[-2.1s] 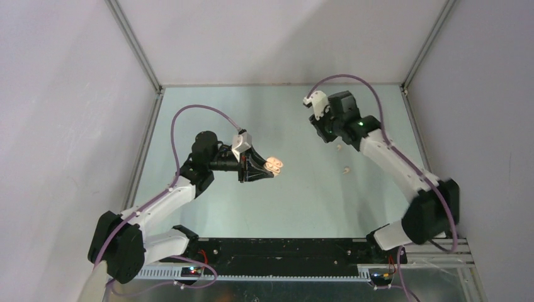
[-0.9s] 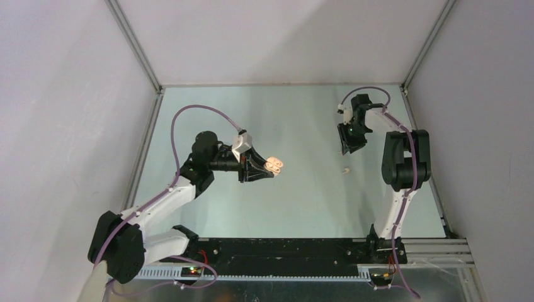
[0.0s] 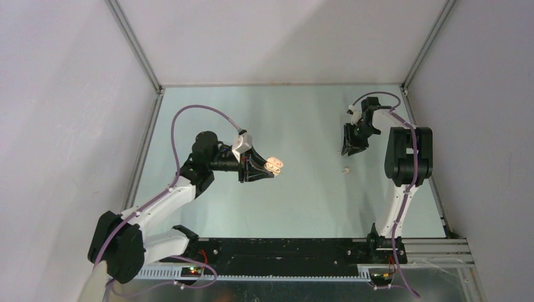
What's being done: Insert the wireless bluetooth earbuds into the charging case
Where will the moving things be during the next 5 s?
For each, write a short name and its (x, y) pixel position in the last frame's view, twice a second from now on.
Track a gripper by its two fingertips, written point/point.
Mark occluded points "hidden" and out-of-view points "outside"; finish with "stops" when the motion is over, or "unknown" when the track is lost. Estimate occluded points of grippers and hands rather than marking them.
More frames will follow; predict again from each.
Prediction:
pale pink earbud: (344, 154) (344, 154) (337, 145) (324, 133) (300, 142) hidden hidden hidden hidden hidden hidden
robot's right gripper: (343, 153)/(348, 154) (343, 152)/(347, 153) (344, 152)/(346, 152) (328, 127)/(330, 126) (305, 137)/(308, 134) (281, 154)/(283, 151) (276, 156)/(278, 153) (275, 157)/(276, 154) (274, 157)/(276, 154) (272, 159)/(275, 155) (272, 163)/(277, 153)

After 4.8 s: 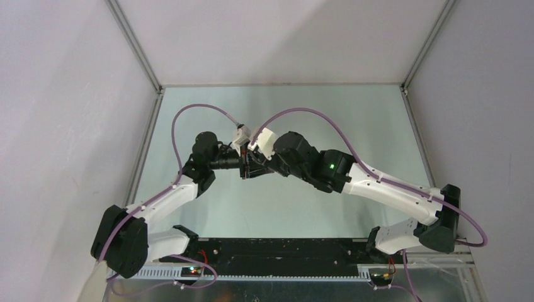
robot's right gripper: (272, 161)/(276, 153) (272, 165)/(278, 155) (276, 162)/(282, 150) (278, 153)/(284, 143) (276, 153)/(281, 142) (274, 154)/(278, 145) (275, 158)/(277, 149) (274, 165)/(276, 156) (276, 160)/(280, 148) (329, 146)/(342, 132) (350, 173)/(364, 166)

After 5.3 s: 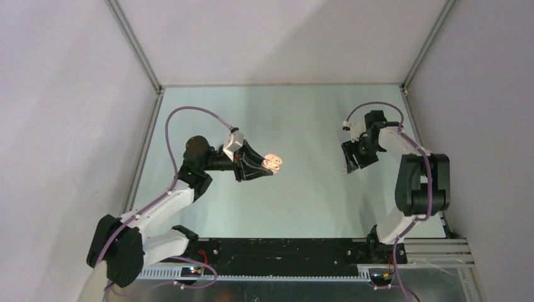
pale pink earbud: (346, 170) (346, 170) (346, 170) (346, 171) (342, 162) (335, 147) (308, 148) hidden hidden hidden hidden
robot's right gripper: (349, 171)/(360, 167) (347, 160)/(354, 159) (345, 167)/(351, 166) (344, 168)/(348, 168) (345, 168)/(347, 168) (337, 144)/(339, 142) (310, 139)/(312, 135) (284, 159)/(285, 155) (275, 164)/(276, 160) stops

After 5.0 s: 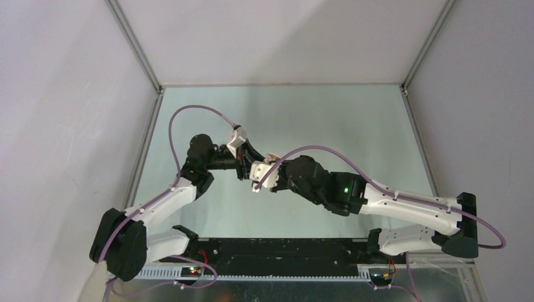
pale pink charging case: (270, 160) hidden hidden hidden hidden (270, 156) (270, 170) (271, 174) (271, 173) (272, 162) (272, 154)
pale pink earbud: hidden hidden hidden hidden hidden (268, 153) (267, 168) hidden hidden hidden hidden
pale pink earbud: hidden hidden hidden hidden hidden (273, 159) (273, 174) hidden hidden hidden hidden
robot's left gripper: (274, 165)/(274, 170) (273, 163)/(273, 168) (273, 163)/(273, 168) (272, 161)/(272, 165) (271, 158)/(272, 163) (271, 160)/(272, 164) (272, 173)/(271, 179) (272, 177)/(271, 183) (273, 172)/(273, 178) (274, 162)/(276, 166) (272, 155)/(275, 158)
robot's right gripper: (275, 163)/(276, 160) (276, 160)/(277, 156) (275, 161)/(276, 158) (273, 161)/(276, 156) (272, 162)/(278, 150) (283, 145)/(291, 133) (281, 145)/(290, 133) (274, 170)/(278, 157) (282, 163)/(290, 145) (308, 140)/(325, 123) (307, 141)/(324, 125)

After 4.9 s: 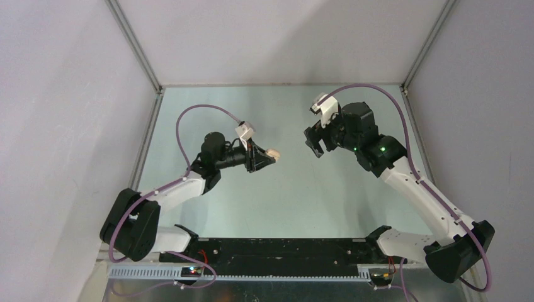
pale pink charging case: (272, 154) (271, 152) (270, 153) (269, 153) (270, 152) (286, 153) (303, 155) (312, 151) (315, 151) hidden hidden
robot's left gripper: (273, 156)/(275, 159) (271, 153)/(274, 156) (270, 154)/(273, 157) (268, 156)/(271, 158) (269, 155)/(273, 156) (274, 153)/(278, 153) (299, 158)/(303, 158) (313, 154)/(316, 153) (313, 154)/(321, 153) (316, 156)/(325, 155) (317, 163)/(329, 162)
robot's right gripper: (307, 141)/(324, 125) (307, 140)/(324, 124) (308, 140)/(325, 124) (307, 141)/(325, 125) (306, 142)/(324, 126) (309, 139)/(328, 124) (318, 132)/(339, 118) (346, 119)/(371, 110) stops

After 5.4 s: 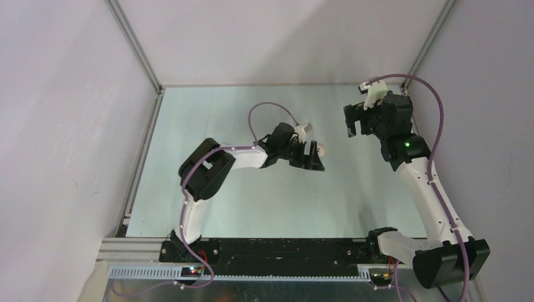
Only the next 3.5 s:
robot's left gripper: (309, 165)/(324, 168) (251, 145)/(265, 159) (174, 149)/(195, 155) (146, 144)/(176, 149) (146, 158)/(179, 163) (156, 165)/(186, 169) (170, 169)/(197, 179) (172, 168)/(199, 180)
robot's right gripper: (347, 120)/(373, 111) (348, 118)/(375, 109) (353, 126)/(380, 117) (359, 145)/(388, 134) (376, 160)/(410, 149) (359, 169)/(387, 159) (364, 167)/(394, 158) (364, 166)/(394, 158)

